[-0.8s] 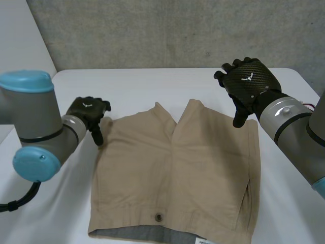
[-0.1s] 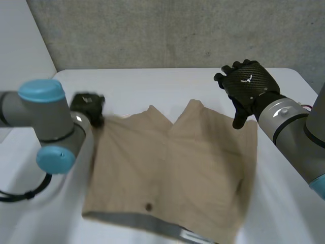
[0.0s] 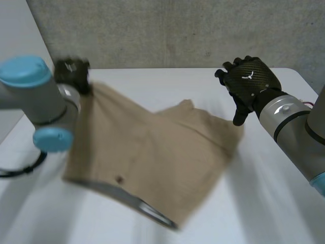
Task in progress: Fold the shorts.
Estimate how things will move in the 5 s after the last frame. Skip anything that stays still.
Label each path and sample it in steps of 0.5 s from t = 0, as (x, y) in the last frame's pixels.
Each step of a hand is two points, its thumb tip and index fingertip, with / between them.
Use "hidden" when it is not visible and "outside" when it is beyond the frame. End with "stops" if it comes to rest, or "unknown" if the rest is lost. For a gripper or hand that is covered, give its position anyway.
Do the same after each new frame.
khaki shorts: (151, 150) (163, 114) (180, 122) (184, 126) (184, 126) (184, 126) (184, 126) (184, 126) (184, 126) (166, 134) (141, 144)
left robot hand: (89, 93)/(89, 79) (191, 145)/(207, 110) (163, 129)/(178, 84) (161, 140)/(170, 96) (161, 147)/(166, 104) (157, 151)/(161, 109) (154, 157)/(155, 117) (171, 167)/(172, 132) (180, 160)/(183, 140) (159, 141)/(161, 129) (126, 123)/(128, 111)
right robot hand: (237, 124)/(217, 74) (262, 103)/(249, 51) (251, 114)/(233, 68) (241, 121)/(217, 91) (229, 119)/(207, 96) (215, 116)/(196, 97) (204, 113)/(189, 96) (225, 130)/(203, 105) (240, 150)/(214, 120) (229, 157)/(206, 121) (209, 161)/(189, 120)

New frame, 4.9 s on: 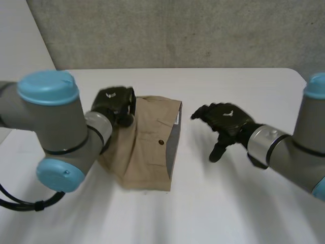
khaki shorts: (142, 144) (138, 143) (133, 143) (132, 141) (135, 139) (140, 129) (148, 131) (158, 143) (163, 149) (167, 154) (167, 129)
left robot hand: (130, 122)/(133, 112) (108, 127)/(110, 108) (86, 132)/(87, 104) (73, 146)/(76, 114) (73, 174)/(82, 145) (77, 143)/(83, 124) (84, 130)/(89, 116) (93, 138)/(99, 126) (92, 151)/(101, 136) (88, 164)/(101, 146) (84, 130)/(97, 109)
right robot hand: (213, 160)/(192, 117) (195, 168)/(176, 133) (176, 177)/(160, 148) (170, 173)/(157, 150) (182, 150)/(173, 133) (195, 128)/(188, 113) (207, 137)/(197, 115) (218, 167)/(203, 133) (227, 170)/(210, 139) (236, 166)/(219, 142) (244, 118)/(229, 99)

